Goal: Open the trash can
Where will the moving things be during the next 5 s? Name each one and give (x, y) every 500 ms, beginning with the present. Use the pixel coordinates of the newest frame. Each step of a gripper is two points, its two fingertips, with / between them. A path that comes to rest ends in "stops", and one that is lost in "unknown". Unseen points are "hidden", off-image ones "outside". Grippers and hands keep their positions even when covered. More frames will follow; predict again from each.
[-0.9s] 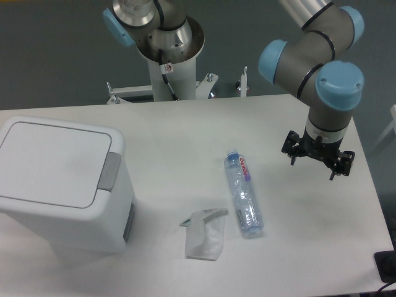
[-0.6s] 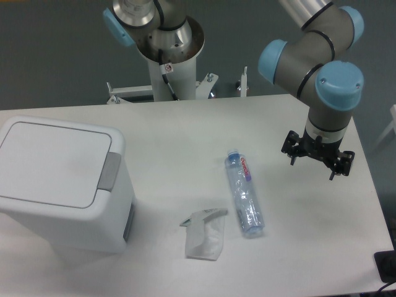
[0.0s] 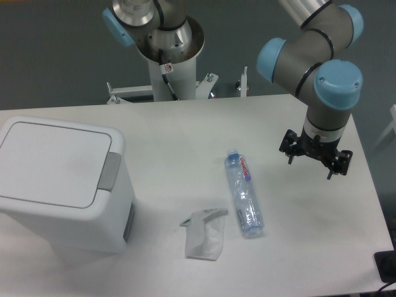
white trash can lid: (53, 164) (53, 164) (53, 164) (53, 164) (53, 164) (53, 164) (53, 164) (53, 164) (15, 139) (3, 142) (2, 142)
gripper: (330, 175)/(294, 162) (312, 182)/(274, 173) (287, 194)/(248, 188) (248, 204)/(207, 195) (191, 197)/(146, 182) (168, 186)/(125, 170) (162, 189)/(118, 173) (160, 191)/(117, 175) (159, 193)/(117, 176) (158, 193)/(115, 176) (180, 194)/(134, 178)

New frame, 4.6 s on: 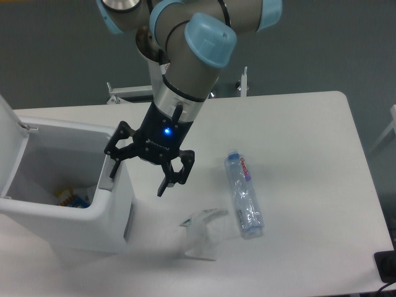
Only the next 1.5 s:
gripper: (158, 193)/(115, 176) (186, 193)/(140, 177) (274, 195)/(231, 185) (326, 174)/(288, 165)

